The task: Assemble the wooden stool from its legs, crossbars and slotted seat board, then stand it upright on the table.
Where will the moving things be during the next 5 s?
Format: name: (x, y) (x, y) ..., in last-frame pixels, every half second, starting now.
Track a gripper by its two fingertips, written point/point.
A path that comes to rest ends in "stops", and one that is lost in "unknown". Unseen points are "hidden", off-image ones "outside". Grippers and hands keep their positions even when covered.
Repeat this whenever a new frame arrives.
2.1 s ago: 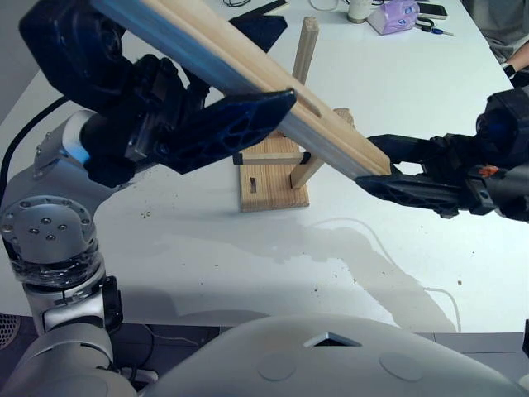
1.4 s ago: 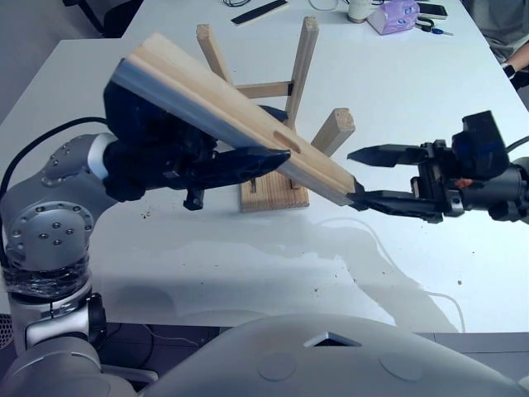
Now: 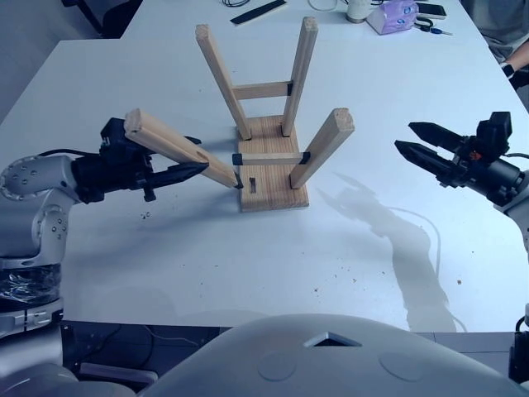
wooden stool leg: (187, 152) (206, 154) (206, 164) (211, 168) (218, 169) (225, 170) (247, 162) (259, 155) (255, 149) (250, 143) (252, 139)
wooden stool with slotted seat: (273, 128) (273, 128) (267, 131) (267, 134) (268, 137) (269, 139) (282, 131) (289, 124) (286, 120) (283, 117) (284, 113)
left gripper: (209, 165)/(202, 141) (228, 166)/(221, 142) (227, 179)/(223, 154) (230, 184)/(227, 159) (236, 185)/(233, 161) (242, 187)/(239, 163) (263, 178)/(258, 155) (275, 170)/(268, 148) (271, 165)/(265, 142) (267, 159)/(262, 137) (269, 154)/(263, 133)
right gripper: (394, 142)/(408, 124) (383, 148)/(397, 129) (380, 150)/(393, 131) (386, 129)/(403, 110) (394, 103)/(415, 84) (402, 76)/(428, 57) (315, 116)/(339, 100) (274, 136)/(296, 120) (300, 126)/(322, 107) (327, 116)/(348, 94) (341, 108)/(364, 85)

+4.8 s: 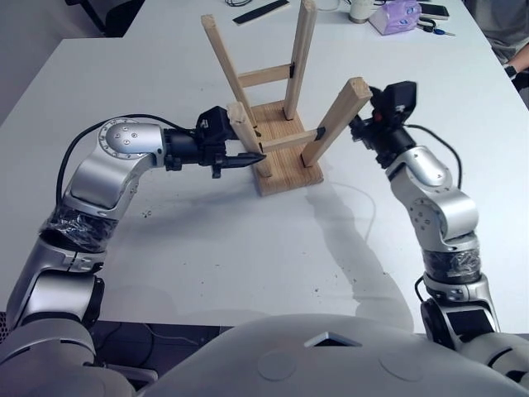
wooden stool leg: (250, 141) (258, 143) (276, 175) (283, 186) (308, 196) (325, 202) (325, 202) (331, 200) (339, 187) (344, 166) (349, 145)
wooden stool with slotted seat: (282, 115) (286, 116) (288, 136) (290, 143) (291, 152) (291, 156) (291, 156) (286, 158) (287, 163) (294, 168) (301, 173)
left gripper: (266, 156)/(261, 134) (275, 160)/(268, 138) (295, 195)/(284, 169) (261, 208)/(251, 181) (276, 203)/(265, 176) (287, 212)/(276, 185) (235, 185)/(221, 165) (216, 178)/(202, 160) (223, 197)/(211, 177) (225, 212)/(214, 192) (228, 227)/(218, 206)
right gripper: (341, 108)/(364, 85) outside (364, 132)/(385, 113) (370, 176)/(386, 154) (354, 211)/(366, 187) (352, 197)/(366, 176) (348, 215)/(361, 196) (335, 233)/(345, 215) (341, 233)/(350, 215) (356, 234)/(365, 216) (371, 236)/(381, 216)

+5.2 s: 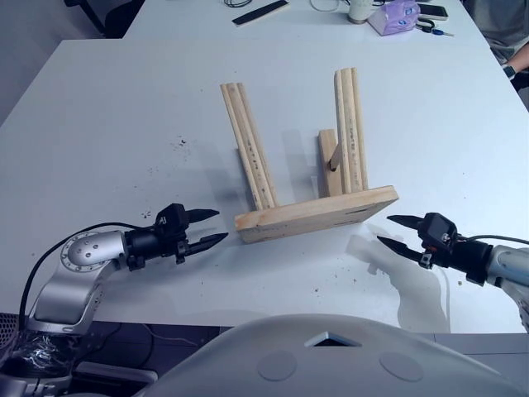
wooden stool leg: (351, 136) (351, 136) (352, 136) hidden (265, 121) (266, 119) (293, 107) (320, 96) (322, 95) hidden hidden
wooden stool with slotted seat: (304, 175) (304, 176) (307, 162) (292, 100) (210, 89) (210, 88) (237, 89) (267, 92) (269, 91) (273, 91) (278, 91)
left gripper: (229, 233)/(220, 212) (241, 245)/(232, 223) (236, 217)/(225, 196) (231, 142)/(212, 122) (239, 155)/(226, 129) (209, 169)/(196, 148) (244, 169)/(230, 151) (267, 175)/(253, 160) (219, 152)/(200, 144) (205, 142)/(186, 136) (216, 140)/(197, 134)
right gripper: (377, 237)/(387, 217) (382, 210)/(396, 194) (371, 213)/(388, 195) (385, 156)/(405, 134) (369, 120)/(391, 99) (362, 149)/(382, 131) (364, 149)/(383, 134) (376, 146)/(396, 136) (393, 136)/(414, 133) stops

